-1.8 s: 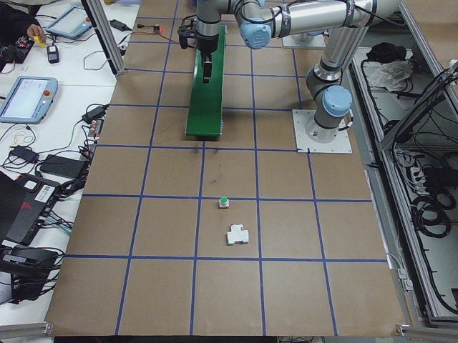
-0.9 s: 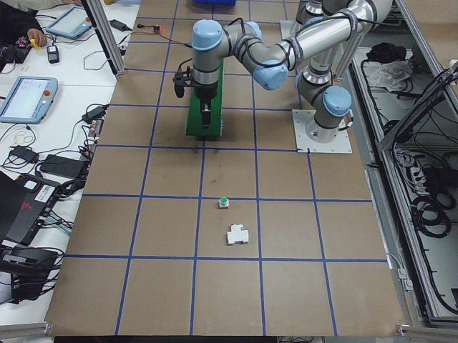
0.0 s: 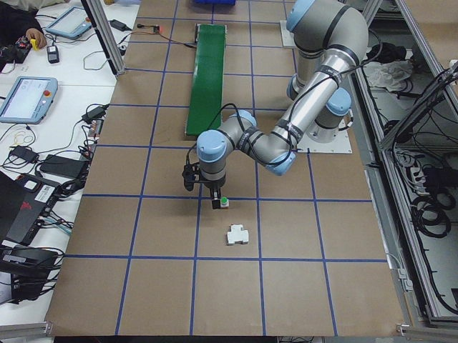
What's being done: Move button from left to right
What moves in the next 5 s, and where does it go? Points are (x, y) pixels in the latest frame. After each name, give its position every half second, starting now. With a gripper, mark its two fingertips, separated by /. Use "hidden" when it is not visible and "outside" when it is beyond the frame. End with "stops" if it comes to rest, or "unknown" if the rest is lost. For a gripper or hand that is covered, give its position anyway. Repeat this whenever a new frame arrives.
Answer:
green push button: (224, 203) (224, 203) (224, 203) (224, 203) (222, 197) (214, 176) (207, 155) (202, 134) (197, 115) (199, 119) (201, 117)
robot's left gripper: (216, 205)/(214, 183) (219, 210)/(216, 188) (220, 213)/(217, 192) (221, 209)/(219, 198) (221, 203)/(221, 203) (214, 188)/(214, 188) (201, 150)/(201, 150) (195, 121)/(195, 121) (194, 118)/(194, 118) (197, 122)/(197, 122) (198, 128)/(197, 112)

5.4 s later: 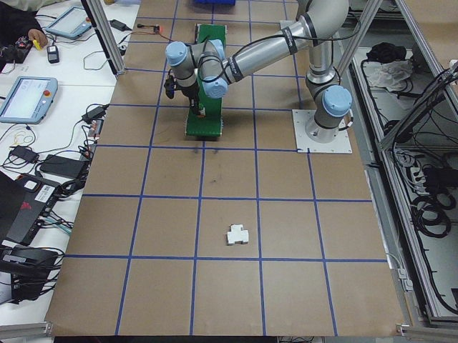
green push button: (201, 111) (202, 101) (202, 91) (203, 83) (204, 74) (205, 66) (206, 59) (207, 51) (207, 44) hidden hidden
robot's left gripper: (198, 115)/(197, 99) (205, 95)/(203, 78) (202, 83)/(200, 67) (200, 82)/(197, 68) (202, 84)/(199, 69) (202, 83)/(200, 69) (202, 87)/(201, 73) stops
robot's right gripper: outside outside outside (196, 0)/outside (190, 16)/(192, 12) (192, 34)/(194, 30) (198, 40)/(202, 38) (204, 44)/(209, 41) (208, 45)/(208, 45) (208, 42)/(208, 42) (201, 20)/(201, 20)

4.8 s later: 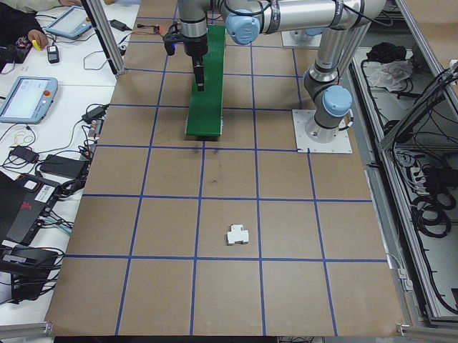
robot's left gripper: (201, 90)/(199, 76) (202, 88)/(200, 75) (202, 88)/(200, 75) (201, 88)/(199, 75) (201, 87)/(199, 73) (200, 79)/(197, 65) (199, 69)/(196, 54) stops
robot's right gripper: (205, 32)/(205, 32) outside outside outside outside outside outside outside outside outside outside

